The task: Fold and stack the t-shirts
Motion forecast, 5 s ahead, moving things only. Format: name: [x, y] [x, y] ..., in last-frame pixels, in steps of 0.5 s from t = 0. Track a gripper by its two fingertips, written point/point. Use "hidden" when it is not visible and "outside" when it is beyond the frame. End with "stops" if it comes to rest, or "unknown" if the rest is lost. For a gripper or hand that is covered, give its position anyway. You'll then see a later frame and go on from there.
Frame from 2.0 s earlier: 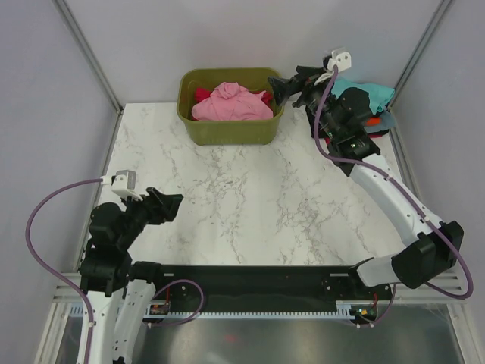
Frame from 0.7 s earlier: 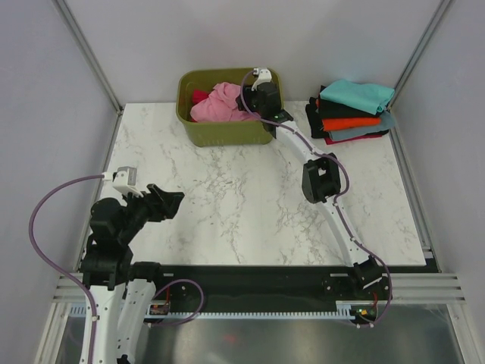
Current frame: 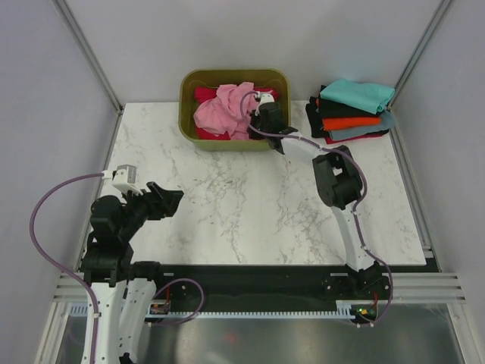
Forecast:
pink t-shirt: [230, 113] [251, 131] [255, 135] [254, 133] [282, 151] [325, 187] [333, 194] [317, 206] [303, 208] [289, 214] [289, 214]
olive green plastic bin: [235, 110] [256, 130] [256, 130] [256, 130] [256, 130] [257, 130] [257, 132] [165, 119] [155, 115] stops
red t-shirt: [235, 113] [259, 130] [259, 130] [259, 130] [259, 130] [259, 130] [260, 136] [170, 119] [158, 115] stops
robot's left gripper: [164, 193]/[181, 191] [164, 192]/[181, 192] [164, 192]/[181, 192] [164, 192]/[181, 192] [164, 170]/[183, 166] [198, 126]/[215, 122] [199, 126]/[199, 126] [113, 141]/[121, 136] [110, 135]/[130, 122] [147, 138]/[171, 131] [180, 199]/[200, 198]
robot's right gripper: [250, 130]/[250, 130] [266, 150]/[277, 149] [247, 121]/[263, 118] [254, 123]/[254, 123] [329, 55]/[329, 55] [339, 157]/[339, 157] [342, 170]/[342, 170] [319, 179]/[319, 179] [282, 174]/[296, 170] [285, 180]/[310, 176] [256, 193]/[273, 187]

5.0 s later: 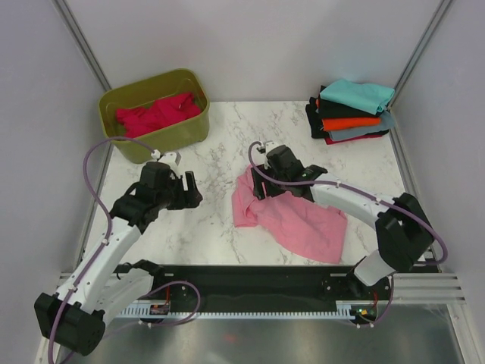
pink t-shirt: [289, 214] [289, 215] [281, 199] [271, 187] [272, 189] [273, 190] [270, 182] [264, 162] [262, 181] [245, 211] [244, 218]
robot's left gripper: [180, 198]/[201, 197] [182, 195]/[202, 194] [182, 193]/[202, 193] [196, 192]/[214, 194] [199, 196]/[218, 195] [212, 168]/[233, 165] [224, 154]/[224, 154] [194, 111]/[194, 111] [109, 128]/[109, 128] [161, 136]/[180, 134] [155, 171]/[179, 167]
robot's right gripper: [255, 193]/[271, 187] [255, 190]/[257, 189] [244, 106]/[244, 106] [292, 125]/[292, 125] [323, 182]/[323, 182] [317, 195]/[317, 195] [314, 196]/[314, 196] [335, 159]/[335, 159] [428, 133]/[428, 133] [294, 91]/[322, 86] [295, 138]/[322, 135]

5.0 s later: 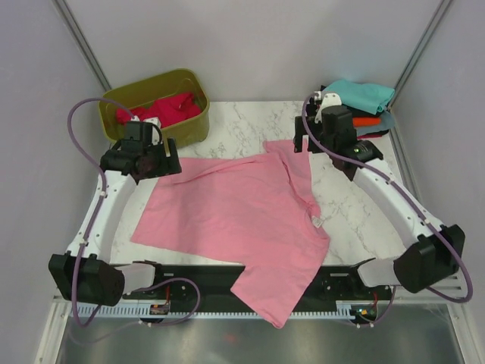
olive green plastic bin: [155, 115] [152, 113] [148, 109] [145, 106] [143, 107] stops
red t-shirt: [158, 115] [156, 113] [154, 109] [152, 106] stops
robot's left gripper: [156, 173]/[180, 169] [169, 175]/[182, 170] [176, 151]/[189, 145] [165, 139]/[179, 134] [121, 157]/[135, 147] [156, 171]/[168, 165] [171, 184]/[181, 178] [172, 183]/[181, 179] [176, 173]/[176, 173] [164, 130]/[173, 123] [159, 160]/[171, 150]
robot's right gripper: [295, 140]/[322, 137] [288, 193]/[311, 191] [295, 198]/[319, 197] [293, 182]/[317, 183] [286, 163]/[310, 165] [286, 161]/[310, 163] [293, 165]/[317, 167] [292, 169]/[316, 170] [293, 173]/[317, 173] [293, 173]/[317, 173] [285, 174]/[308, 174]

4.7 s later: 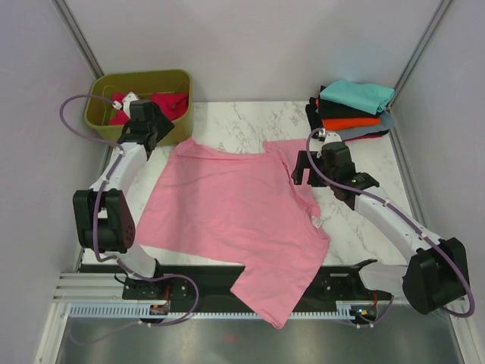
pink t-shirt: [242, 215] [242, 215] [244, 213] [248, 204] [251, 197] [251, 197] [252, 194] [256, 186] stops
robot's left gripper: [158, 133]/[170, 123] [168, 189]/[179, 180] [179, 209]/[191, 201] [184, 213]/[194, 206] [170, 207]/[181, 199] [174, 211]/[184, 203] [186, 198]/[196, 192] [192, 175]/[202, 169] [163, 198]/[175, 189] [148, 223]/[156, 211] [156, 215]/[160, 209]
robot's right gripper: [293, 175]/[317, 175] [278, 166]/[301, 167] [281, 141]/[302, 145] [274, 113]/[292, 119] [277, 108]/[296, 115] [270, 109]/[292, 113] [286, 177]/[307, 180] [296, 149]/[316, 155] [292, 152]/[312, 157] [288, 178]/[309, 182] [288, 192]/[309, 195]

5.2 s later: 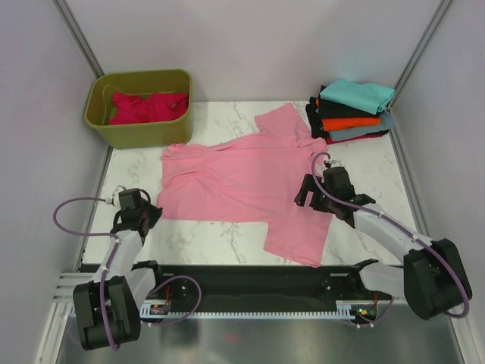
pink t-shirt: [255, 183] [255, 183] [255, 184] [255, 184] [255, 184] [255, 183] [255, 182] [254, 180] [251, 179] [250, 171] [252, 168]
robot's left gripper: [159, 211]/[159, 211] [162, 210]/[162, 210] [163, 208]/[163, 208] [163, 207]/[163, 207] [163, 207]/[163, 207] [163, 205]/[163, 205] [168, 209]/[168, 209] [163, 201]/[163, 201] [168, 207]/[168, 207] [162, 192]/[162, 192] [161, 187]/[161, 187]
robot's right gripper: [295, 200]/[317, 204] [300, 236]/[323, 243] [295, 257]/[319, 262] [296, 263]/[317, 267] [298, 263]/[306, 265] [302, 262]/[302, 262] [308, 237]/[308, 237] [326, 234]/[326, 234] [315, 213]/[315, 213] [313, 175]/[313, 175] [315, 162]/[315, 162]

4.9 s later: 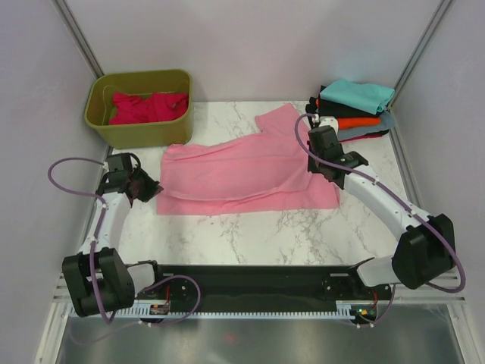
robot's left gripper: [161, 188]/[161, 188] [161, 187]/[161, 187] [157, 188]/[164, 179] [150, 182]/[161, 173] [156, 192]/[167, 185] [159, 193]/[171, 186] [160, 194]/[172, 187] [161, 194]/[172, 187] [164, 198]/[176, 190] [168, 216]/[179, 208] [157, 220]/[172, 205]
robot's right gripper: [315, 163]/[315, 163] [312, 160]/[312, 160] [307, 141]/[327, 143] [297, 175]/[312, 177] [291, 188]/[302, 190] [295, 184]/[301, 185] [292, 167]/[292, 167] [275, 151]/[297, 153] [314, 186]/[336, 194] [322, 199]/[339, 208] [330, 201]/[331, 201]

